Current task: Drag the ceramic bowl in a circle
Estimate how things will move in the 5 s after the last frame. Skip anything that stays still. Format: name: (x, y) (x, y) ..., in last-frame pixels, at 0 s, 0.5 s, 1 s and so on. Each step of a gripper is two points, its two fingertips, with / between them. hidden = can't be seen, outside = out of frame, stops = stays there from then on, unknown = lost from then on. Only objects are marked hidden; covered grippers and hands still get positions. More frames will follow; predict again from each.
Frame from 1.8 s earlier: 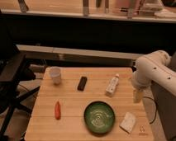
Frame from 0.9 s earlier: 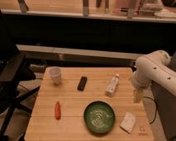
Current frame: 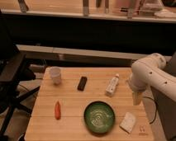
robot's right gripper: (136, 104)/(127, 84) (135, 106)/(125, 87) (135, 108)/(122, 89) (133, 109)/(118, 91) (132, 109)/(115, 92) (128, 109)/(111, 94) (125, 109)/(107, 95) (124, 110)/(104, 98) (122, 112)/(102, 102) (120, 114)/(100, 105) (120, 114)/(100, 106)

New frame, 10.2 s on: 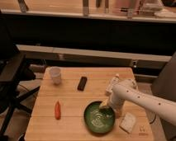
green ceramic bowl: (100, 117) (100, 117) (100, 117) (100, 117) (98, 116) (96, 108) (92, 104) (90, 104) (89, 103) (87, 103) (86, 103)
robot's right gripper: (119, 115)/(101, 109) (119, 115)/(102, 109) (117, 115)/(104, 110) (117, 115)/(104, 110) (110, 112)/(108, 111) (109, 111)/(108, 111) (105, 109)/(104, 109) (105, 108)/(104, 108) (103, 107)/(102, 107) (100, 106)/(99, 106) (100, 106)/(99, 106)

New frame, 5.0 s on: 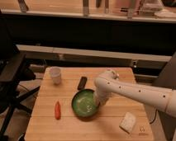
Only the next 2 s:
green ceramic bowl: (86, 103) (84, 103) (83, 104) (82, 104) (81, 105)
robot's right gripper: (100, 106)/(99, 106) (98, 106)/(97, 105) (97, 106)/(96, 106) (96, 106)/(94, 106) (96, 105)/(94, 105)

